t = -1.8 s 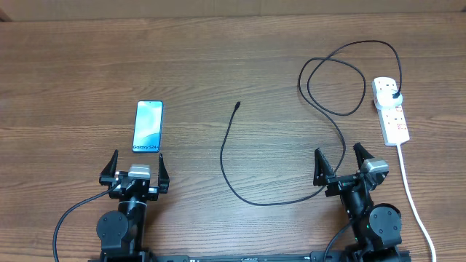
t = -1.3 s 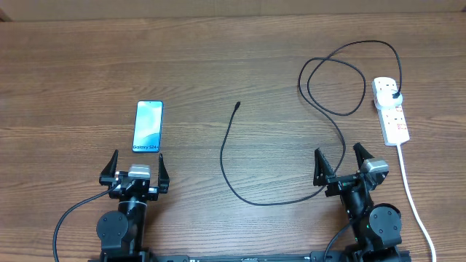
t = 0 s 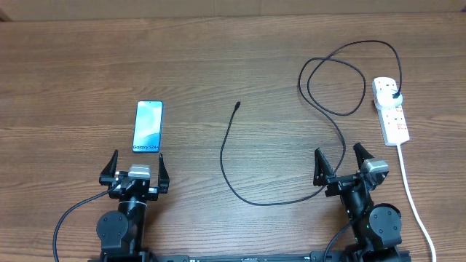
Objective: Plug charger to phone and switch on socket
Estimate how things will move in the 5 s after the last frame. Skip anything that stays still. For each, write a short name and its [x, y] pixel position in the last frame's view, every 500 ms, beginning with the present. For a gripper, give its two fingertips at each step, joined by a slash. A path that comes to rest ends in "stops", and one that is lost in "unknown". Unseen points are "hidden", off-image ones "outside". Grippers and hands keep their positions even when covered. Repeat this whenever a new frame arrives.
robot's left gripper: [118, 152]/[159, 155] [118, 152]/[159, 155] [118, 152]/[159, 155] [118, 152]/[159, 155] [116, 150]/[157, 152] [106, 147]/[150, 145] [90, 115]/[140, 115] [90, 74]/[139, 74] [106, 81]/[149, 79] [118, 90]/[156, 87] [127, 108]/[161, 106]

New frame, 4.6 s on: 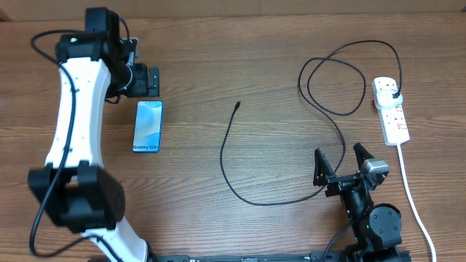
blue-screen Galaxy phone: [148, 127] [148, 127] [148, 127] [148, 127] [149, 127] [151, 128] [156, 131] [162, 132] stops
robot's left gripper: [120, 94]/[157, 92] [129, 110]/[162, 107] [133, 116]/[165, 115] [136, 127]/[167, 127] [136, 128]/[167, 128] [139, 130]/[165, 128] [144, 133]/[168, 129] [153, 135]/[177, 131] stops

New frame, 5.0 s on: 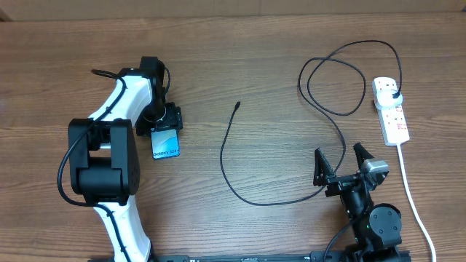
blue-screen Galaxy phone: [163, 132] [163, 132] [163, 132] [163, 132] [163, 132] [163, 132] [165, 131] [169, 127] [172, 128] [172, 129] [173, 115]
robot's left gripper: [153, 135]/[178, 131] [152, 135]/[178, 131] [152, 135]/[178, 131] [152, 135]/[178, 131] [152, 135]/[178, 131] [153, 135]/[178, 131] [153, 135]/[177, 131] [157, 130]/[181, 126] [161, 128]/[185, 126] [160, 130]/[184, 128] [162, 117]/[186, 115]

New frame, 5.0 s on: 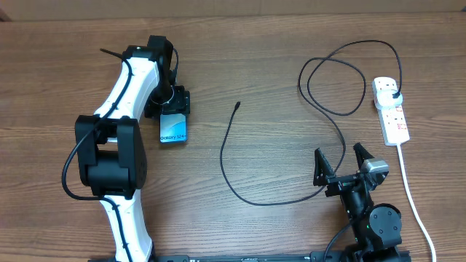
blue-screen Galaxy phone: [173, 115] [183, 116] [191, 121] [198, 125] [206, 125] [210, 126] [213, 127] [218, 130] [224, 132] stops
robot's left gripper: [162, 117]/[186, 115] [175, 119]/[197, 113] [183, 124]/[204, 117] [191, 129]/[211, 118] [199, 131]/[218, 117] [205, 131]/[222, 115] [207, 134]/[223, 115] [214, 138]/[231, 120] [217, 140]/[234, 121] stops

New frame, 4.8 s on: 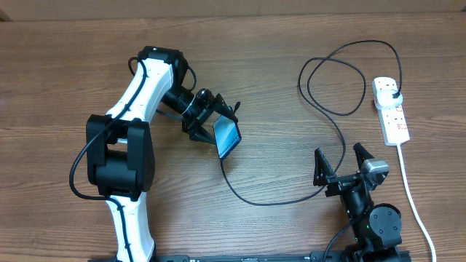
blue-screen Galaxy phone: [225, 132] [226, 134] [228, 135] [232, 133] [235, 130] [234, 129] [223, 132] [202, 136] [201, 134] [200, 130] [203, 114]
robot's left gripper: [219, 140]/[236, 121] [218, 144]/[236, 124] [219, 144]/[236, 124] [226, 140]/[241, 117] [229, 139]/[242, 113] [229, 137]/[242, 112] [216, 142]/[233, 121] [195, 145]/[215, 129] [191, 141]/[212, 127] [191, 139]/[212, 124] [192, 116]/[213, 100]
robot's right gripper: [319, 150]/[356, 145] [319, 150]/[356, 145] [319, 150]/[356, 145] [319, 150]/[356, 145] [319, 150]/[356, 145] [319, 150]/[356, 145] [319, 150]/[356, 145] [319, 150]/[355, 145] [308, 156]/[338, 148] [295, 148]/[322, 138] [274, 138]/[295, 131]

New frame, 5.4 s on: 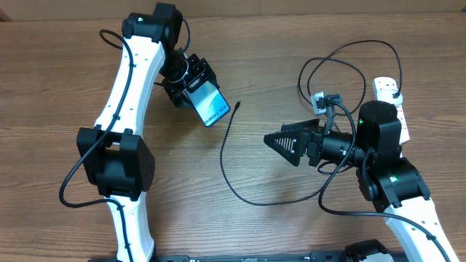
blue-screen Galaxy phone: [205, 100] [208, 100] [212, 100] [218, 101] [224, 104] [226, 106] [226, 106] [227, 106] [229, 106] [243, 98] [259, 87]
robot's left gripper: [195, 104]/[216, 87] [200, 106]/[218, 86] [205, 108]/[223, 88] [211, 109]/[229, 89] [217, 112]/[236, 92] [220, 113]/[240, 93] [220, 113]/[240, 93] [220, 113]/[240, 93] [218, 115]/[246, 90] [219, 108]/[249, 87] [241, 83]/[265, 65]
robot's right gripper: [267, 138]/[282, 128] [255, 125]/[274, 127] [238, 113]/[254, 120] [235, 111]/[248, 118] [232, 112]/[241, 117] [231, 111]/[238, 115] [232, 111]/[235, 112] [233, 112]/[233, 112] [234, 112]/[234, 112] [246, 107]/[246, 107] [270, 89]/[270, 89]

